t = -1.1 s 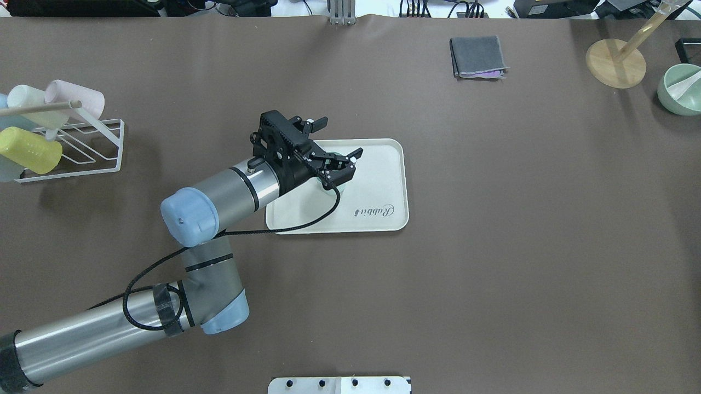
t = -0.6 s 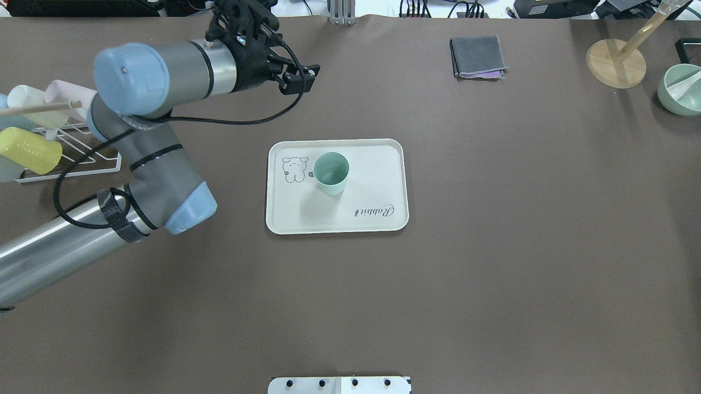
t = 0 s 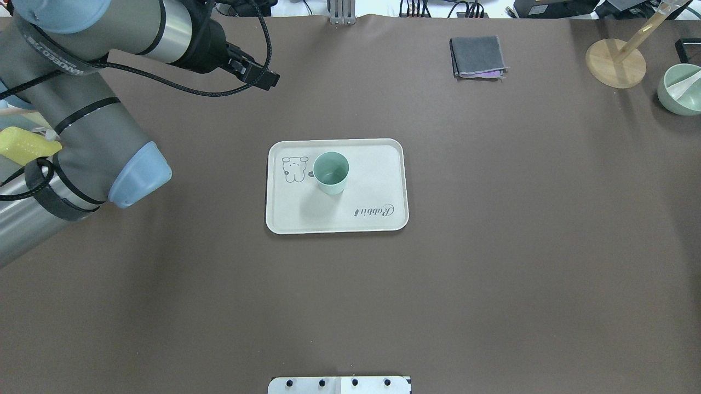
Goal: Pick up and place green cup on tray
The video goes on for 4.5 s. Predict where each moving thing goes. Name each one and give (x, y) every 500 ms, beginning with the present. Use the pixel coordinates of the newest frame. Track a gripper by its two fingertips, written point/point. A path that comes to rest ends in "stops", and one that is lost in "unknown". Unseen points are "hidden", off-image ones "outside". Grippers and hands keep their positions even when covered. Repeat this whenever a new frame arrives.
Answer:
robot's left gripper: (237, 56)/(273, 81) (153, 92)/(190, 108) (13, 72)/(58, 84) outside outside outside stops

